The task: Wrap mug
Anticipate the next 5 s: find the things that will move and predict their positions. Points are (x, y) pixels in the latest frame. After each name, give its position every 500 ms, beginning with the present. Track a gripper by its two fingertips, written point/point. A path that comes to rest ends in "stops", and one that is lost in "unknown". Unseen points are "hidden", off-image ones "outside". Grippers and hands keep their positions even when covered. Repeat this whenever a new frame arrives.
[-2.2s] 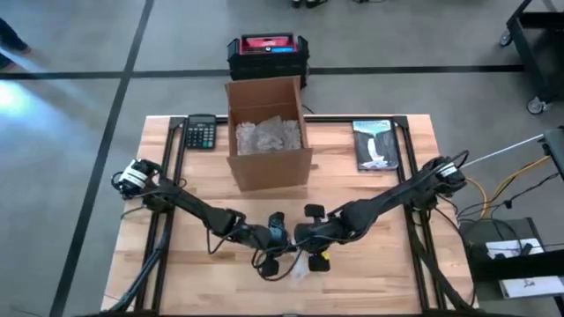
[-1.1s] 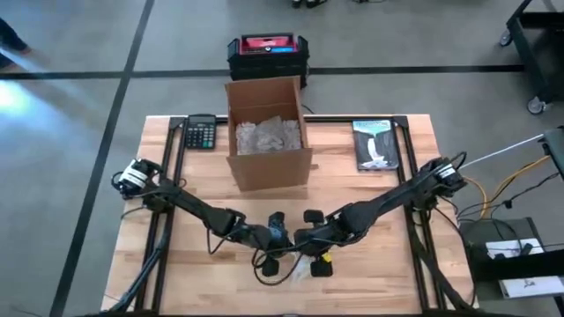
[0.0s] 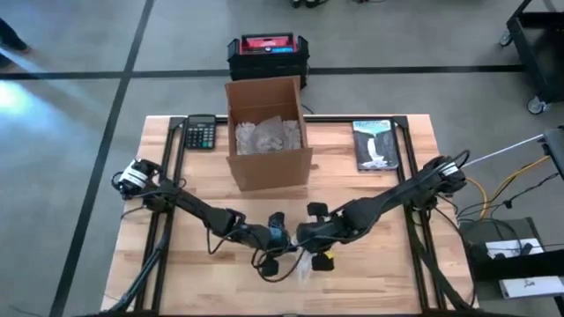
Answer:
right gripper: (300, 249)/(300, 243) (294, 251)/(294, 244) (294, 251)/(295, 243) (293, 251)/(295, 241) (297, 253)/(297, 243) (297, 256)/(297, 246) (295, 256)/(295, 245) (295, 256)/(295, 245) (308, 255)/(305, 243) (313, 258)/(307, 244) (316, 258)/(309, 244)

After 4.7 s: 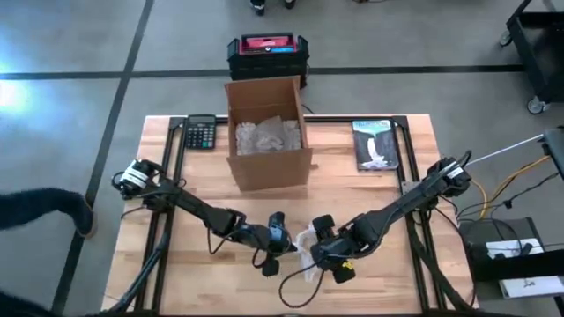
yellow mug in bubble wrap: (313, 251) (315, 247) (306, 211) (277, 138) (258, 109) (259, 124) (262, 119) stops
left gripper: (298, 250)/(298, 247) (296, 249)/(296, 247) (286, 247)/(286, 245) (275, 246)/(275, 244) (275, 246)/(275, 244) (275, 246)/(275, 244) (274, 247)/(274, 245) (267, 230)/(267, 228) (260, 216)/(260, 214) (251, 204)/(251, 202) (242, 190)/(242, 188)
right gripper: (315, 259)/(308, 245) (317, 256)/(310, 241) (308, 221)/(303, 204) (280, 150)/(279, 130) (259, 119)/(261, 100) (256, 130)/(259, 111) (301, 148)/(302, 122) (324, 182)/(324, 167) (333, 191)/(333, 186) (339, 190)/(339, 188) (347, 189)/(347, 187)

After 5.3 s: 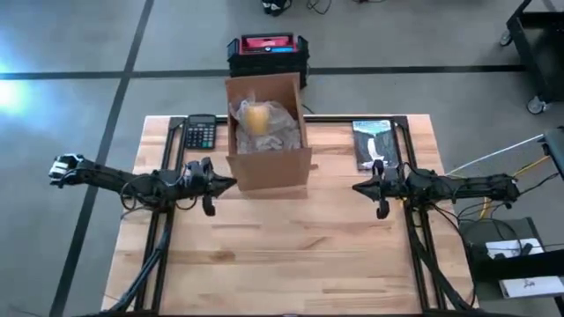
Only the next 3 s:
left gripper: (237, 181)/(237, 180) (221, 183)/(221, 181) (223, 186)/(223, 184) (226, 187)/(226, 185) (228, 188)/(228, 186) (230, 190)/(230, 188) (231, 192)/(231, 191)

